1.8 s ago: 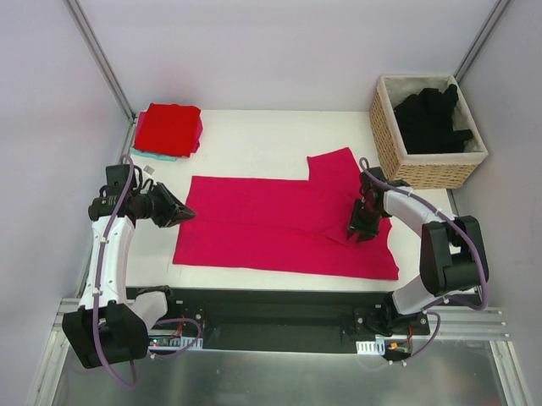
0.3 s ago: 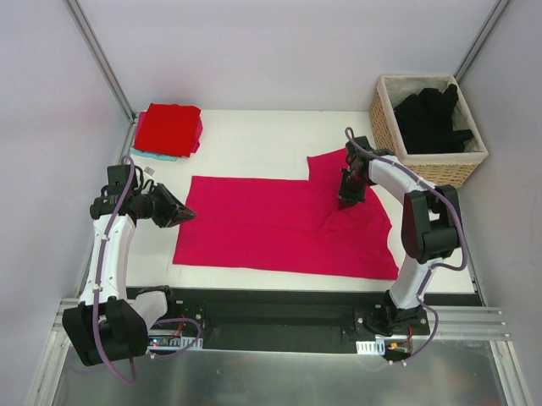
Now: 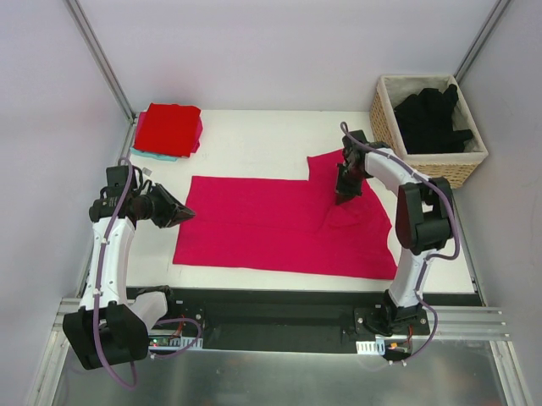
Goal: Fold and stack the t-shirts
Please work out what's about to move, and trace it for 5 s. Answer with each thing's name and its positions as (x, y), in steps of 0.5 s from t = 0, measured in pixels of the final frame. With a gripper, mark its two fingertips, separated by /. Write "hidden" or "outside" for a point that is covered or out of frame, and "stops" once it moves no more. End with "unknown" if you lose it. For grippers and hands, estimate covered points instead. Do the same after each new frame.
robot's left gripper: (192, 214)/(193, 212) (191, 214)/(193, 211) (193, 215)/(195, 212) (194, 215)/(195, 212) (198, 219)/(200, 217) (201, 247)/(203, 245) (203, 244)/(203, 243) (208, 240)/(208, 239) (199, 252)/(199, 251) (198, 265)/(199, 264) (195, 257)/(196, 256)
robot's right gripper: (337, 203)/(337, 203) (324, 197)/(324, 197) (318, 194)/(318, 194) (304, 186)/(310, 188) (319, 191)/(325, 191) (346, 236)/(347, 237) (351, 232)/(351, 232) (352, 238)/(352, 238) (350, 238)/(350, 238) (354, 260)/(354, 260) (354, 248)/(354, 248)

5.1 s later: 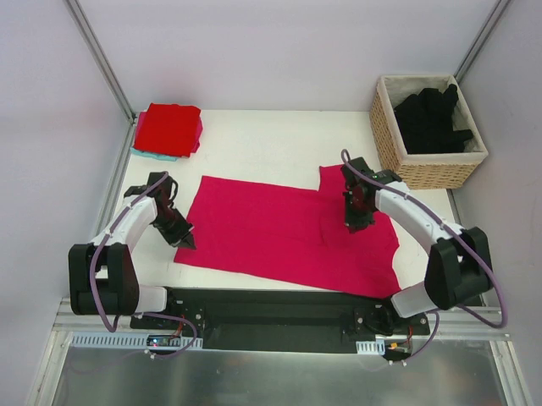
magenta t-shirt: (295, 232) (295, 232) (290, 238) (280, 242) stops
robot's left gripper: (194, 248)/(195, 248) (193, 250)/(193, 250) (185, 275)/(186, 274) (174, 278)/(175, 277) (178, 256)/(179, 256) (190, 194)/(193, 191) (189, 194)/(192, 191) (187, 194)/(195, 187) (191, 185)/(199, 179) stops
robot's right gripper: (352, 231)/(352, 231) (356, 226)/(356, 226) (361, 224)/(361, 224) (364, 218)/(364, 218) (360, 217)/(360, 217) (344, 204)/(344, 204) (345, 201)/(345, 201) (351, 194)/(354, 194) (359, 175)/(365, 175) (349, 180)/(357, 181) (346, 183)/(354, 184)

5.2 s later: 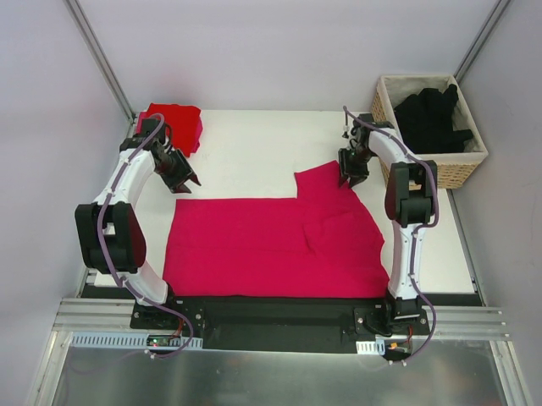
robot's left gripper: (191, 190)/(199, 184) (191, 193)/(199, 187) (191, 193)/(199, 187) (179, 200)/(186, 193) (172, 201)/(180, 195) stops
robot's right gripper: (341, 186)/(349, 187) (345, 181)/(353, 181) (344, 180)/(352, 180) (349, 180)/(349, 180) (343, 180)/(350, 181) (347, 181)/(353, 182) (355, 179)/(361, 180) (348, 177)/(353, 178) (346, 179)/(352, 180) stops

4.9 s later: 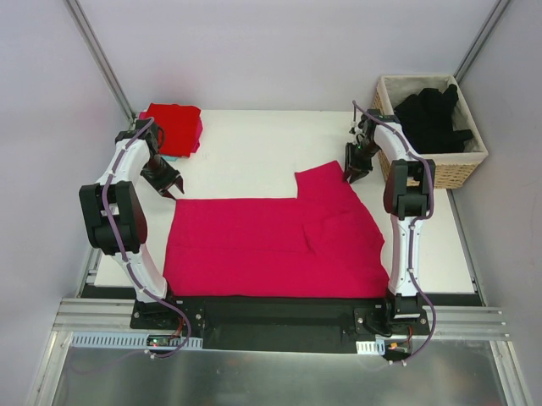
magenta t-shirt: (279, 242) (279, 242) (279, 242) (280, 242) (280, 242) (280, 242) (280, 242) (280, 236) (280, 228) (283, 218) (285, 208)
robot's left gripper: (175, 198)/(182, 193) (175, 198)/(182, 193) (178, 208)/(183, 204) (174, 197)/(181, 192) (173, 203)/(180, 199) (174, 205)/(181, 201) (176, 206)/(181, 202) (182, 203)/(183, 203) (185, 177)/(186, 176) (189, 179)/(189, 178) (191, 165)/(191, 164)
robot's right gripper: (344, 181)/(350, 182) (344, 184)/(345, 184) (345, 185)/(345, 185) (346, 185)/(346, 185) (349, 187)/(349, 187) (349, 187)/(349, 187) (349, 187)/(349, 187) (349, 187)/(349, 187) (355, 177)/(355, 177) (351, 161)/(351, 161) (351, 151)/(351, 151)

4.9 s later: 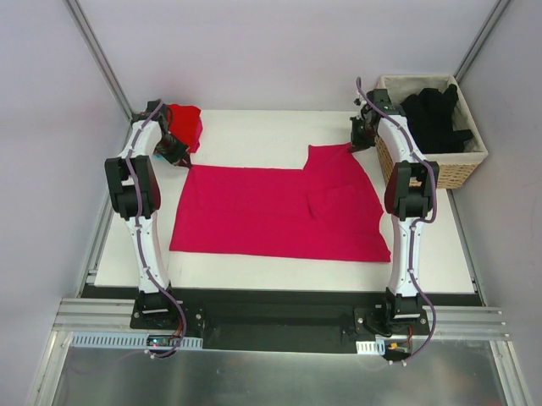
magenta t-shirt: (285, 208) (285, 206) (285, 207) (285, 207) (285, 208) (283, 212) (284, 218) (285, 219) stops
robot's left gripper: (191, 167)/(191, 166) (190, 167)/(190, 167) (186, 167)/(187, 167) (181, 171)/(181, 170) (182, 185)/(182, 185) (182, 184)/(182, 183) (182, 196)/(183, 196) (179, 208)/(179, 208) stops
robot's right gripper: (351, 151)/(351, 151) (353, 147)/(353, 147) (357, 134)/(357, 134) (355, 150)/(355, 150) (360, 159)/(360, 159) (360, 178)/(360, 178) (364, 199)/(364, 199) (369, 208)/(369, 208) (370, 214)/(370, 214) (370, 219)/(370, 219) (371, 223)/(371, 223)

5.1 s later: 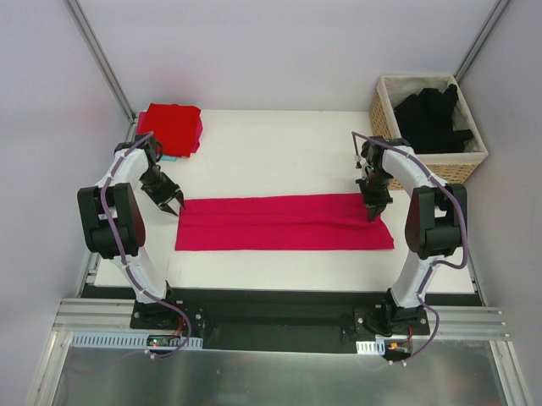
robot's left gripper: (177, 214)/(183, 209) (177, 209)/(182, 204) (167, 182)/(175, 175) (172, 183)/(178, 177) (173, 184)/(179, 178) (174, 185)/(180, 179) (174, 185)/(180, 179) (174, 185)/(180, 179) (175, 185)/(181, 179) (175, 184)/(180, 178) (174, 178)/(179, 172)
robot's right gripper: (372, 221)/(372, 221) (371, 225)/(371, 225) (375, 219)/(384, 219) (371, 202)/(379, 203) (372, 201)/(379, 202) (370, 214)/(377, 215) (369, 213)/(374, 214) (368, 214)/(368, 214) (369, 217)/(376, 218) (383, 224)/(391, 227) (381, 221)/(388, 224)

